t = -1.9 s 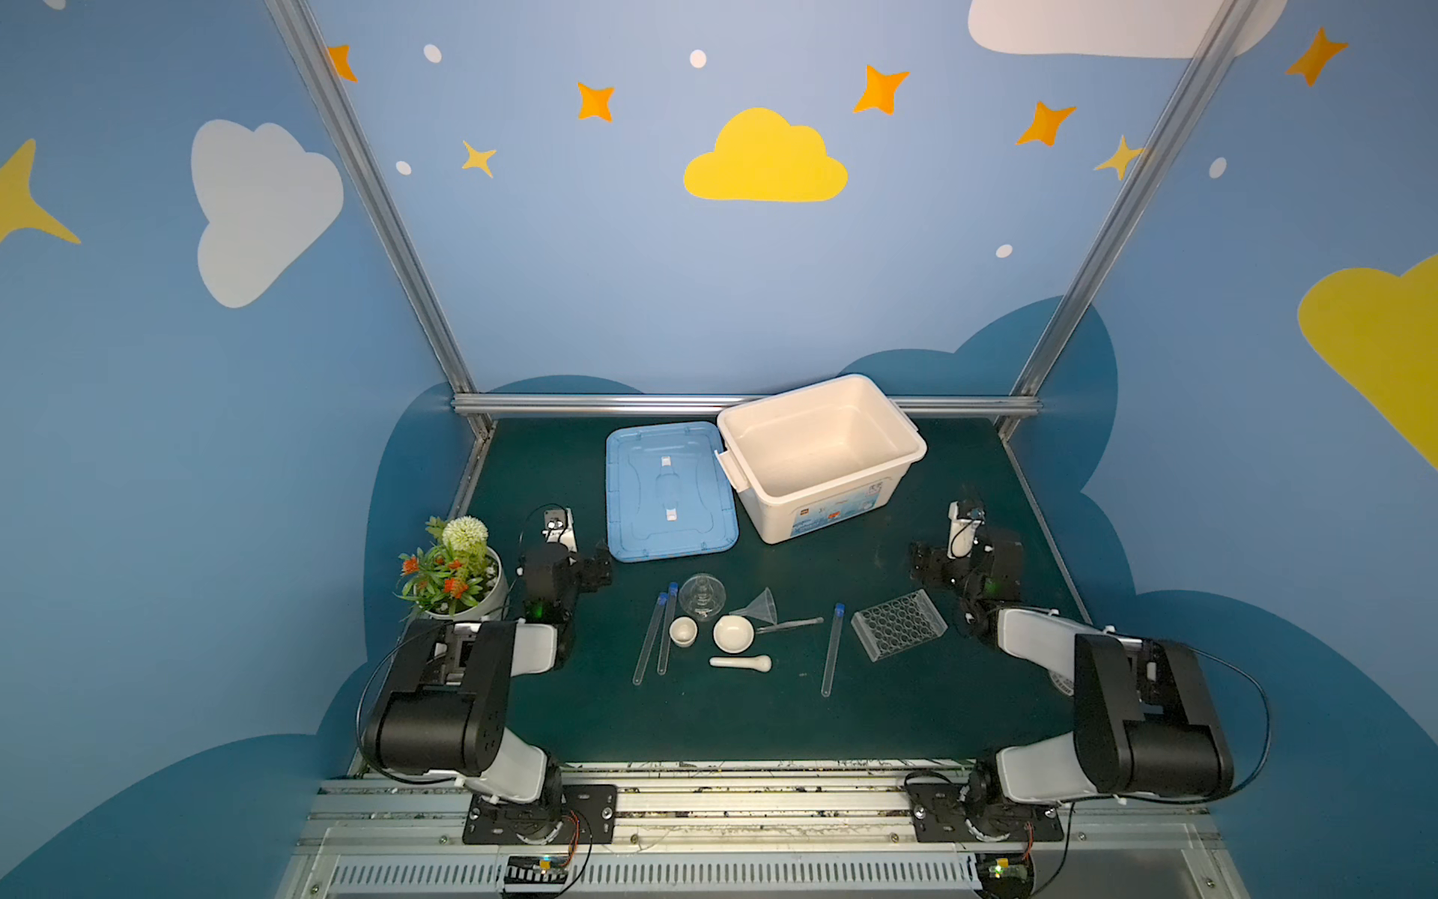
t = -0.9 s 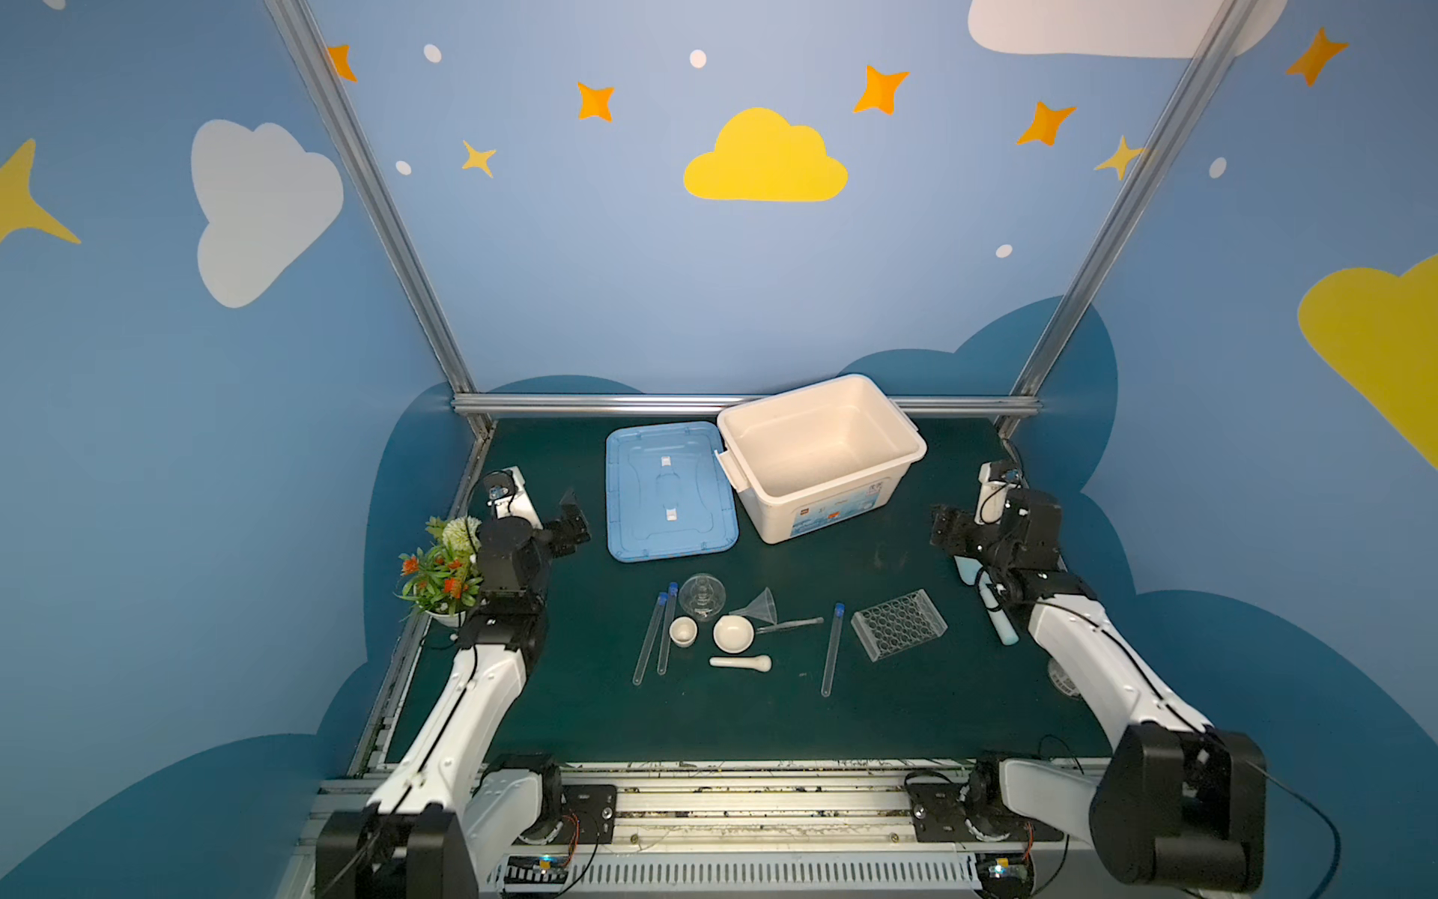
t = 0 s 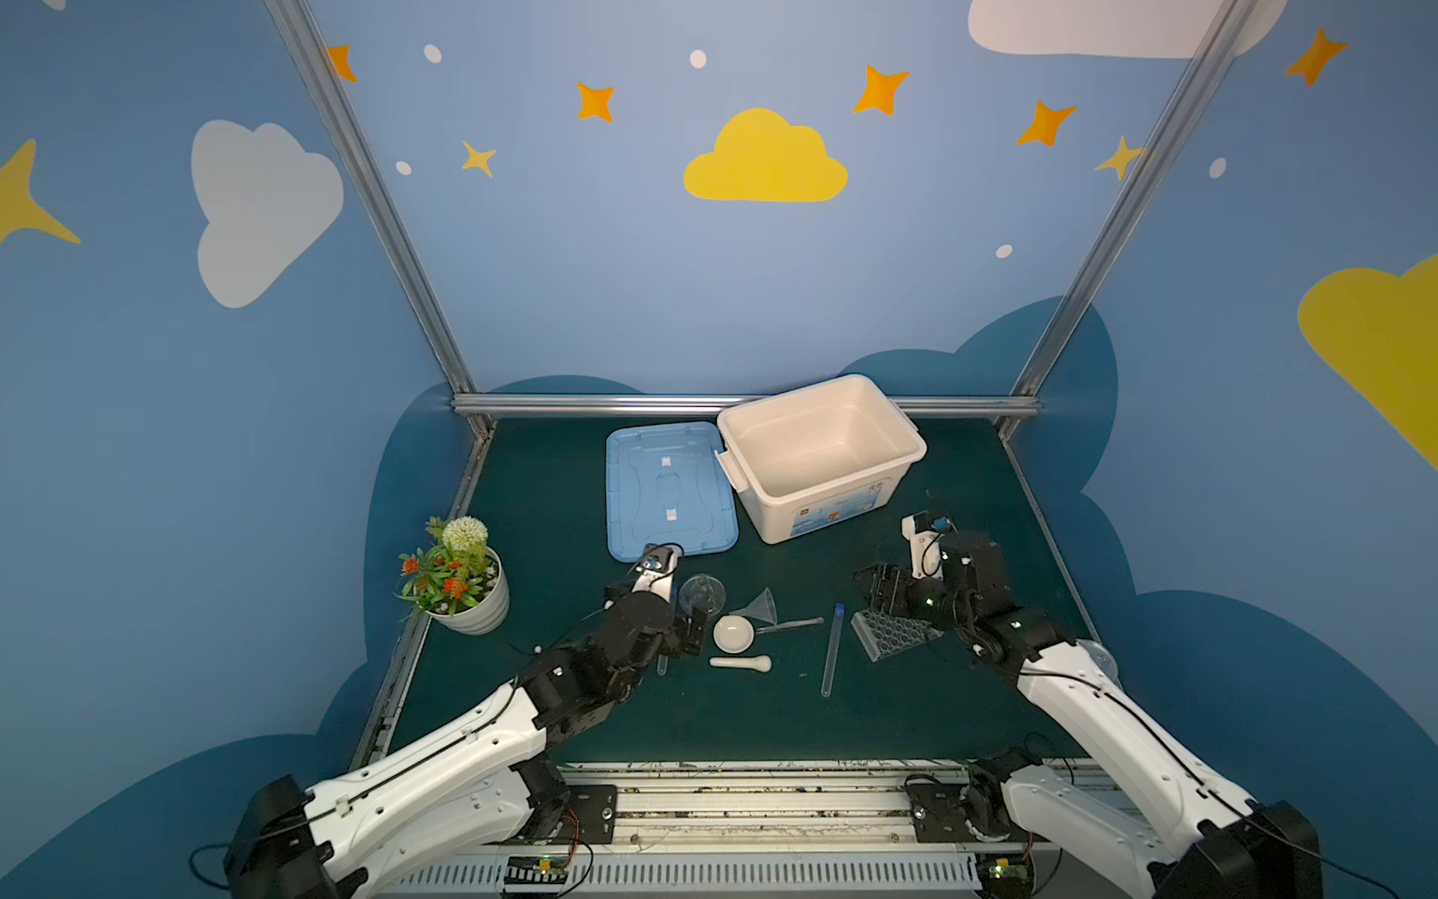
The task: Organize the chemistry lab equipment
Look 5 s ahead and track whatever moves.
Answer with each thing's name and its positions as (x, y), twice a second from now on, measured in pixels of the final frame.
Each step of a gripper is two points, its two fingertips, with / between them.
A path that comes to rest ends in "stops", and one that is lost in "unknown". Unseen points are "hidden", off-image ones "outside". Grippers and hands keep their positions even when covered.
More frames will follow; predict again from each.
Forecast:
robot's left gripper: (650, 583)/(709, 601) (743, 598)/(795, 628) (790, 617)/(836, 649) (807, 634)/(845, 661) (808, 636)/(842, 661) (843, 632)/(877, 653) (852, 638)/(884, 653) (857, 616)/(884, 625) (858, 614)/(885, 623) (853, 615)/(885, 628) (819, 613)/(858, 631)
robot's right gripper: (855, 576)/(888, 582) (855, 585)/(884, 592) (899, 594)/(939, 611) (907, 606)/(951, 629) (910, 607)/(952, 633) (915, 597)/(952, 623) (914, 600)/(943, 622) (910, 605)/(932, 624) (908, 606)/(934, 629) (909, 597)/(940, 624) (915, 594)/(948, 620)

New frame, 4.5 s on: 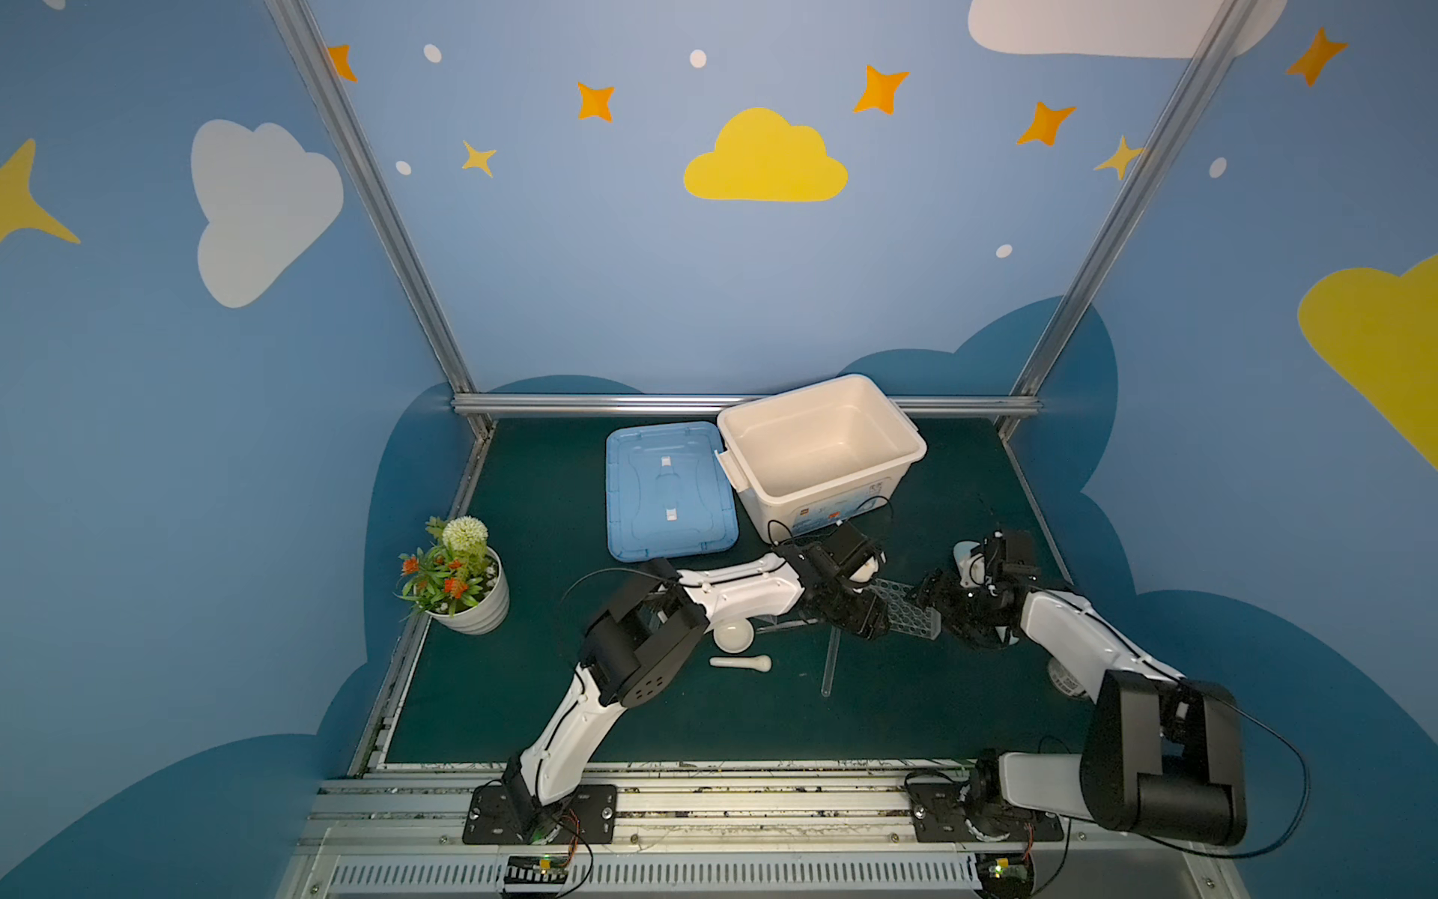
blue-capped test tube: (834, 650) (834, 650) (834, 650) (833, 650) (831, 649) (828, 648) (827, 637) (831, 615) (838, 612) (846, 614) (850, 615)
robot's left gripper: (853, 615)/(885, 628) (820, 612)/(858, 631) (808, 636)/(840, 653) (815, 642)/(836, 655) (818, 648)/(830, 656) (822, 651)/(827, 654) (816, 648)/(821, 651) (824, 615)/(829, 618) (833, 613)/(838, 616) (844, 619)/(849, 622) (848, 618)/(853, 621)
robot's right gripper: (909, 598)/(940, 624) (915, 594)/(948, 620) (916, 593)/(949, 619) (916, 593)/(949, 619) (915, 596)/(949, 621) (915, 594)/(951, 619) (908, 582)/(938, 604) (881, 583)/(902, 601) (864, 578)/(879, 594) (862, 575)/(872, 586) (862, 575)/(867, 582)

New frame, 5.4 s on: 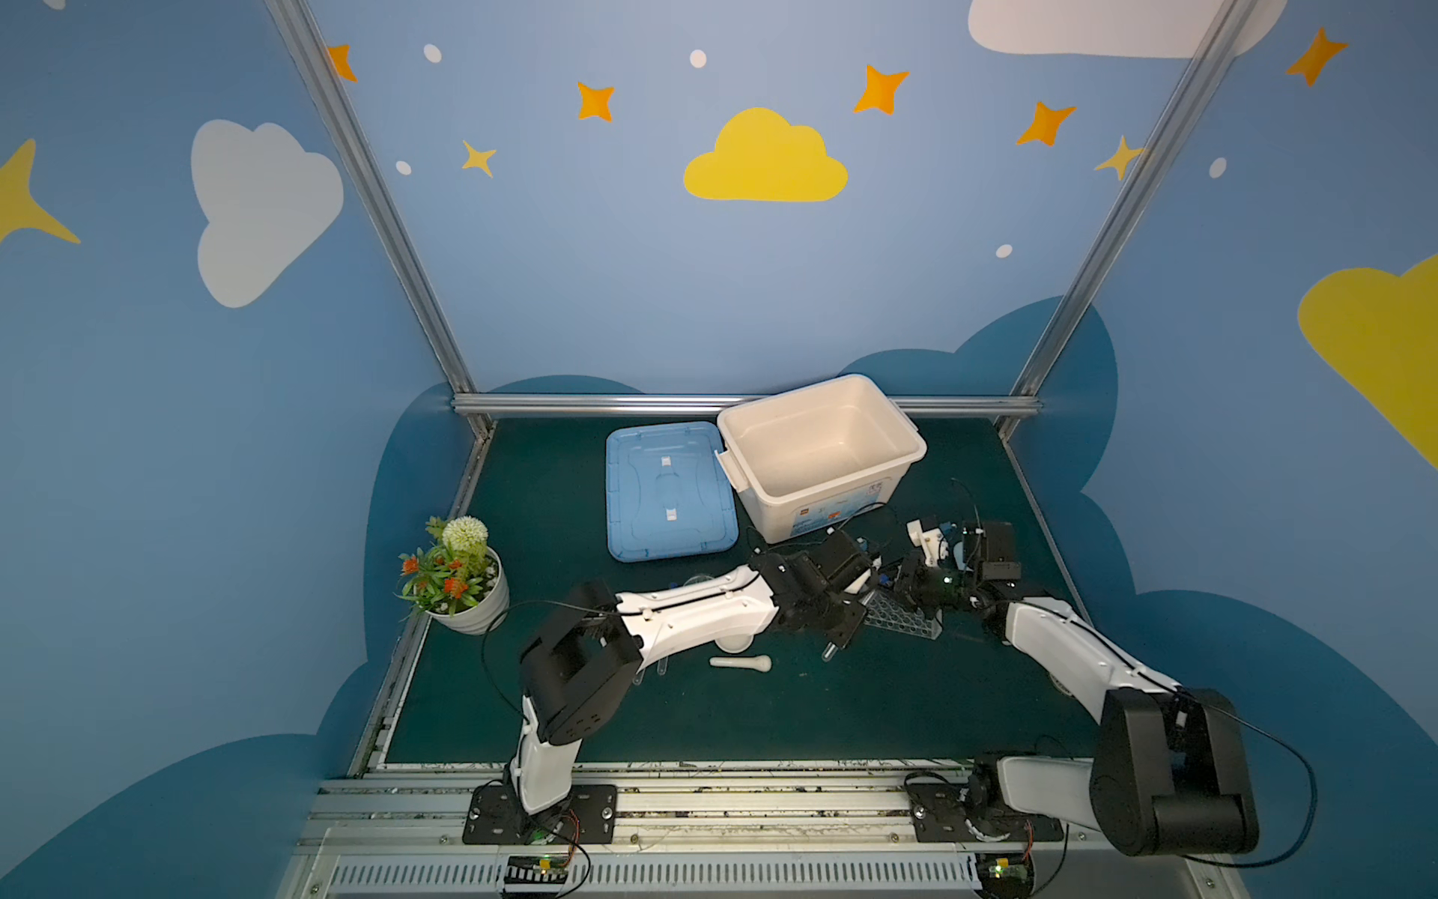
blue-capped test tube: (854, 616) (890, 596) (925, 577) (941, 579) (940, 582) (936, 582) stops
robot's left gripper: (846, 617)/(855, 623) (782, 602)/(833, 631) (755, 581)/(808, 603) (757, 582)/(810, 602) (759, 584)/(812, 604) stops
robot's right gripper: (864, 578)/(866, 581) (886, 551)/(890, 554) (932, 547)/(939, 548) (949, 544)/(957, 545) (945, 536)/(952, 537) (940, 535)/(948, 536) (937, 538)/(944, 539) (940, 535)/(948, 537) (941, 535)/(948, 537) (940, 540)/(947, 541) (935, 549)/(943, 550)

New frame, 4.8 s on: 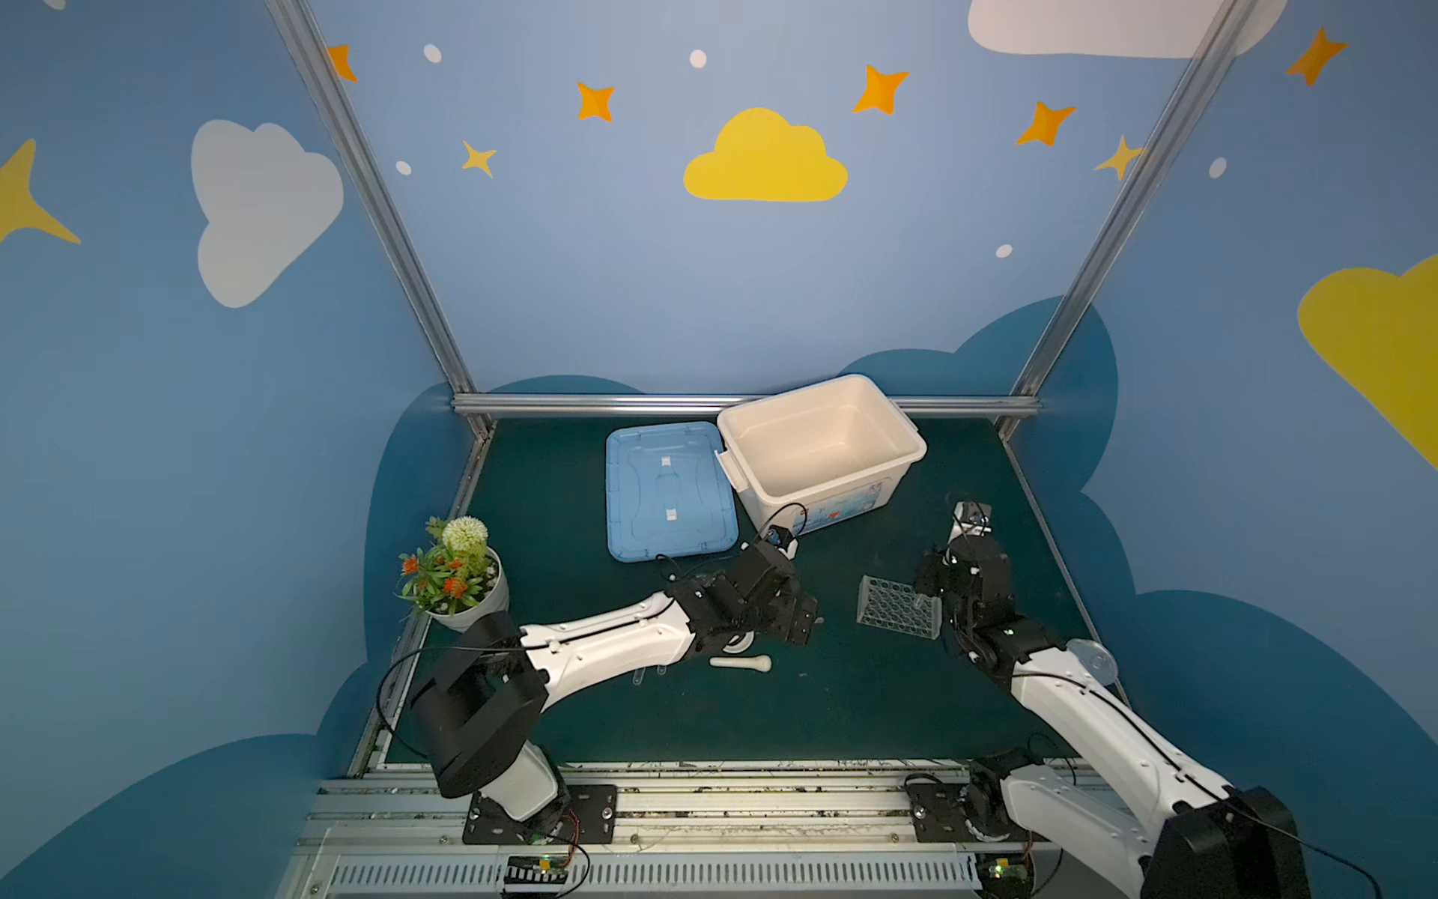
robot's left gripper: (762, 593)/(815, 612) (764, 594)/(816, 612) (763, 594)/(816, 613) (760, 591)/(813, 609) (692, 581)/(750, 591) (606, 627)/(664, 620) (599, 646)/(647, 637) (614, 646)/(649, 639) (627, 649)/(652, 645) (638, 642)/(651, 641) (645, 642)/(651, 641)
robot's right gripper: (937, 546)/(944, 548) (935, 549)/(942, 551) (931, 549)/(939, 551) (920, 550)/(947, 555) (920, 542)/(958, 549) (923, 533)/(967, 541) (924, 524)/(968, 532) stops

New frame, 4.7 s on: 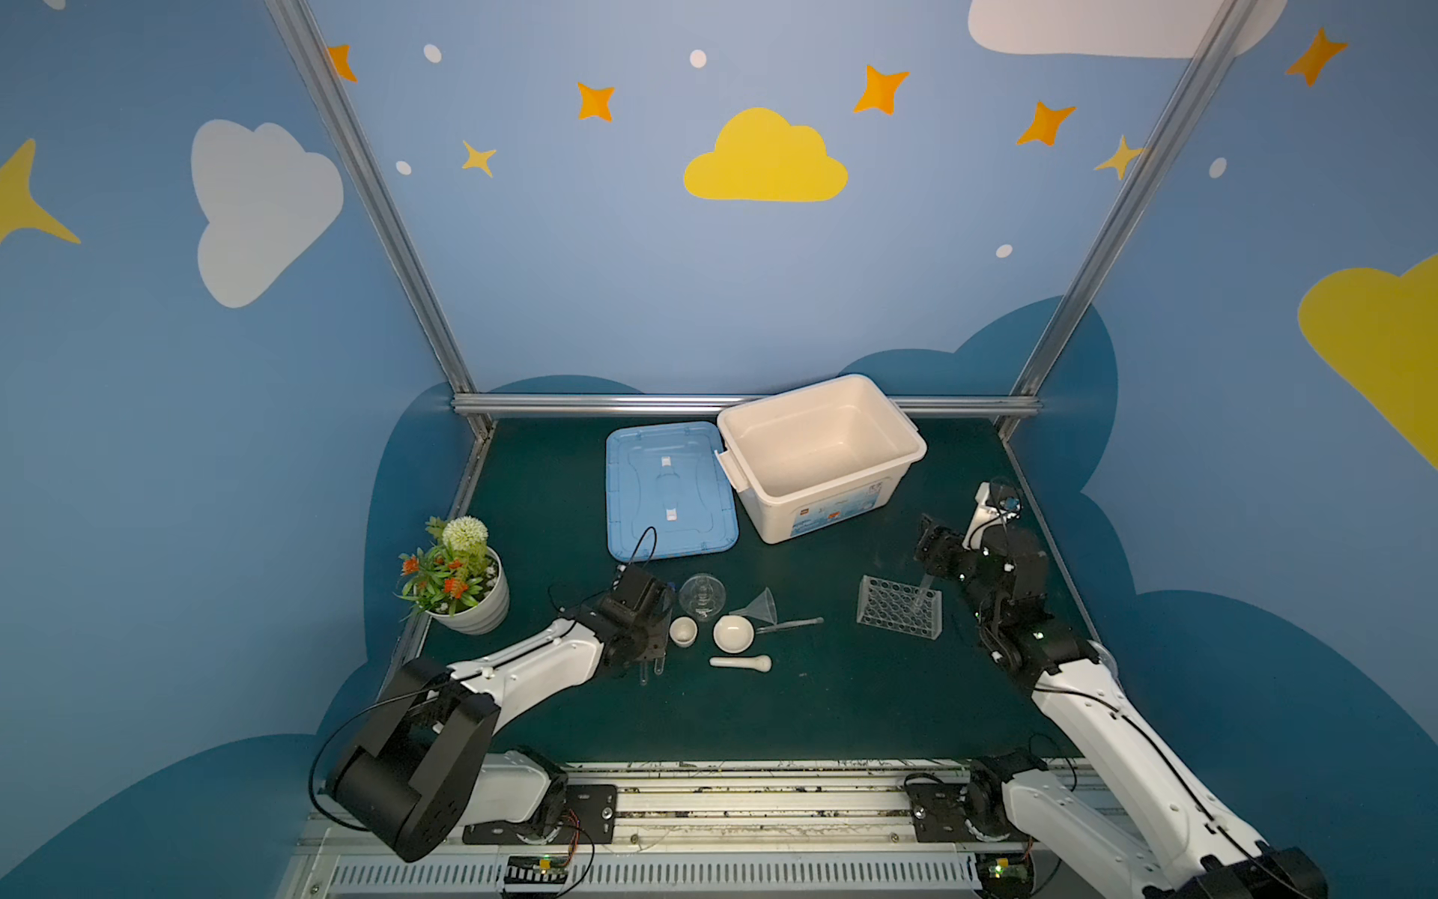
blue-capped test tube: (652, 638) (654, 641) (647, 616) (685, 590) (726, 566) (766, 564) (778, 564) (781, 564) (782, 564) (791, 562) (819, 565)
robot's left gripper: (642, 642)/(651, 641) (644, 643)/(650, 642) (640, 614)/(646, 613) (664, 584)/(670, 584) (730, 569)/(736, 570) (765, 575)/(771, 577) (773, 574)/(778, 577) (775, 573)/(781, 575) (775, 574)/(781, 576) (768, 570)/(790, 578) (726, 561)/(779, 579)
robot's right gripper: (925, 517)/(967, 529) (926, 516)/(969, 528) (903, 499)/(941, 506) (845, 500)/(867, 503) (801, 517)/(816, 523) (788, 521)/(800, 527) (787, 522)/(796, 527) (785, 525)/(792, 528) (788, 529)/(791, 530) (789, 528)/(792, 530) (839, 517)/(844, 518)

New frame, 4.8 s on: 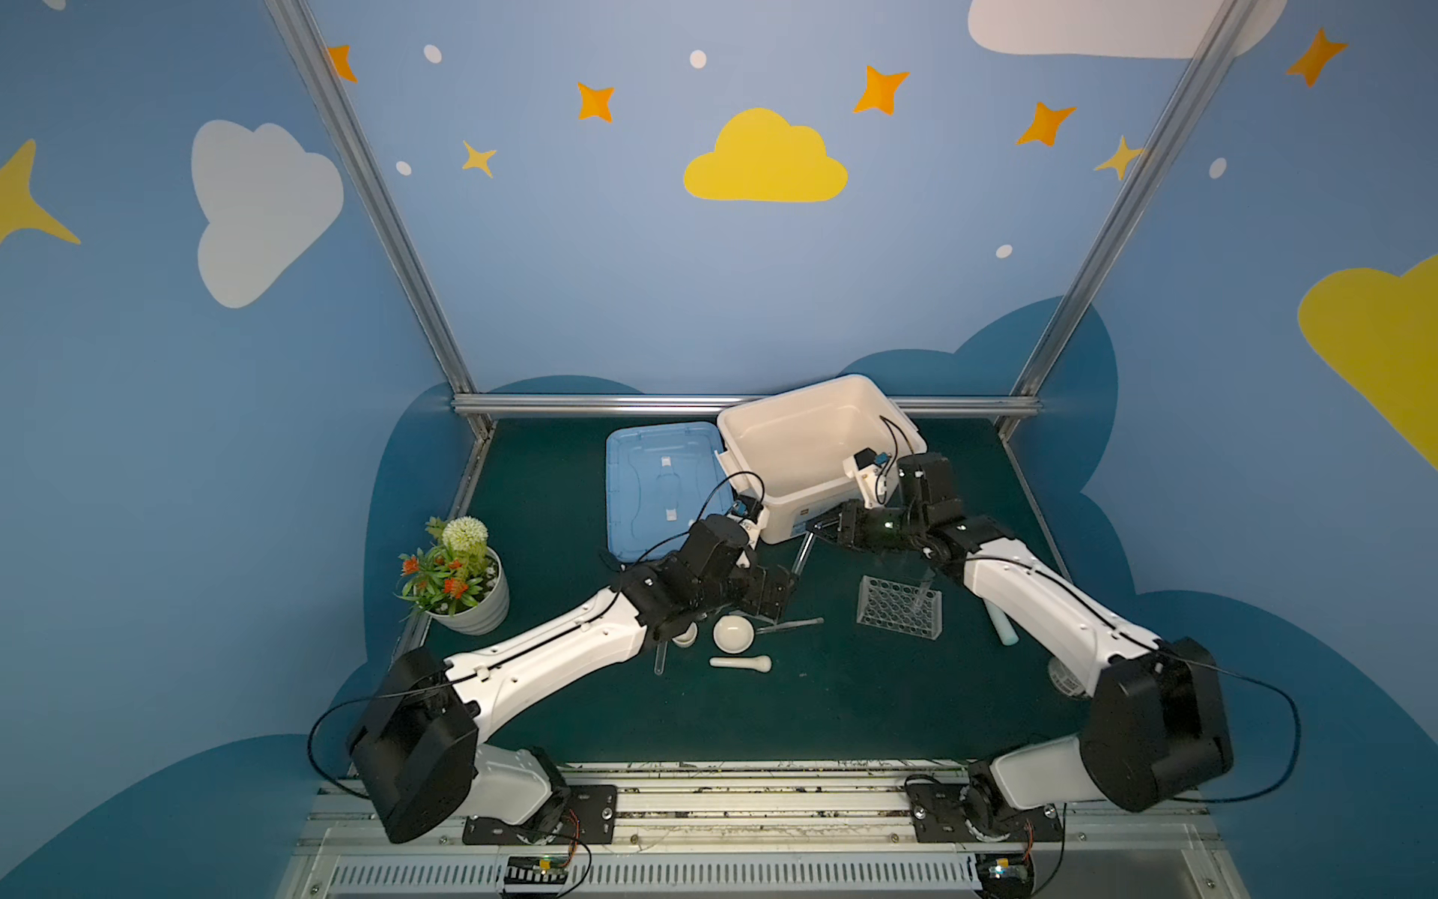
blue-capped test tube: (800, 560) (848, 572) (895, 584) (914, 590) (910, 587) stops
robot's left gripper: (744, 562)/(795, 581) (694, 566)/(748, 580) (675, 575)/(729, 583) (673, 578)/(727, 585) (672, 580)/(726, 586) (670, 583)/(725, 589) stops
robot's right gripper: (810, 525)/(813, 526) (883, 533)/(890, 533) (916, 540)/(924, 541) (920, 539)/(928, 540) (917, 538)/(924, 538) stops

